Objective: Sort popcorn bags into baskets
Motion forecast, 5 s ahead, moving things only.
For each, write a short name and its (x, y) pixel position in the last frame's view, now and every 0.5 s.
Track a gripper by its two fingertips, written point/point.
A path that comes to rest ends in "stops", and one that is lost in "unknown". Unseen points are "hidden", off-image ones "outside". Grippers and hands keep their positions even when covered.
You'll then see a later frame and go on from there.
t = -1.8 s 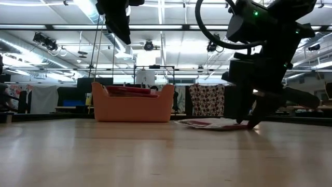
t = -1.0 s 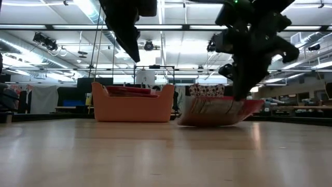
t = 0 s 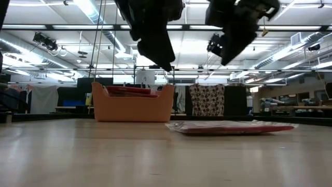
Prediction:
red popcorn bag in clear wrap: (232, 127) (232, 127) (232, 127) (229, 126) (216, 121) (211, 123) (210, 126) (207, 125) (202, 124) (198, 122) (200, 111)
robot's left gripper: (171, 69)/(174, 61) (177, 102)/(168, 107) (184, 116)/(171, 123) (180, 131)/(172, 136) (174, 125)/(174, 125) (180, 99)/(180, 99) (181, 95)/(181, 95) (180, 102)/(180, 103) (180, 121)/(180, 122) (180, 122)/(179, 123) (180, 87)/(180, 86)
robot's right gripper: (224, 61)/(223, 63) (254, 88)/(251, 90) (264, 97)/(261, 99) (260, 93)/(257, 95) (253, 88)/(250, 90) (244, 79)/(233, 86) (229, 104)/(216, 100) (247, 122)/(233, 115) (249, 131)/(234, 121) (231, 125)/(223, 117) (224, 112)/(224, 112)

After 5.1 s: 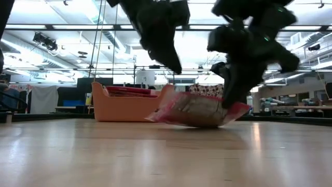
red popcorn bag in clear wrap: (200, 109) (193, 98) (178, 79) (172, 73) (160, 60) (149, 46) (139, 72) (129, 83) (128, 85) stops
robot's left gripper: (181, 76)/(182, 74) (178, 66)/(180, 59) (168, 72)/(168, 68) (163, 73)/(163, 72) (156, 54)/(156, 53) (144, 42)/(144, 41) (131, 69)/(131, 69) (120, 86)/(120, 88) (118, 71)/(120, 71) (125, 22)/(128, 15) (114, 25)/(115, 16)
robot's right gripper: (224, 108)/(224, 108) (208, 81)/(208, 81) (193, 61)/(193, 61) (197, 57)/(197, 59) (205, 48)/(203, 54) (219, 59)/(217, 64) (216, 57)/(214, 61) (217, 56)/(215, 61) (219, 61)/(217, 64) (201, 31)/(200, 37) outside

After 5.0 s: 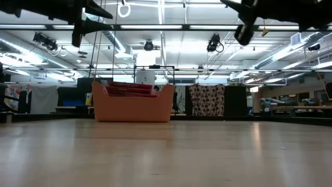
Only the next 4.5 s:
robot's left gripper: (114, 25)/(115, 16) (97, 32)/(99, 23) (91, 46)/(92, 36) (91, 61)/(92, 52) (90, 65)/(92, 57) (91, 60)/(92, 59) stops
robot's right gripper: outside (244, 5)/(242, 12) (256, 33)/(255, 38) (261, 45)/(261, 50) (259, 55)/(259, 60) (263, 57)/(260, 56) stops

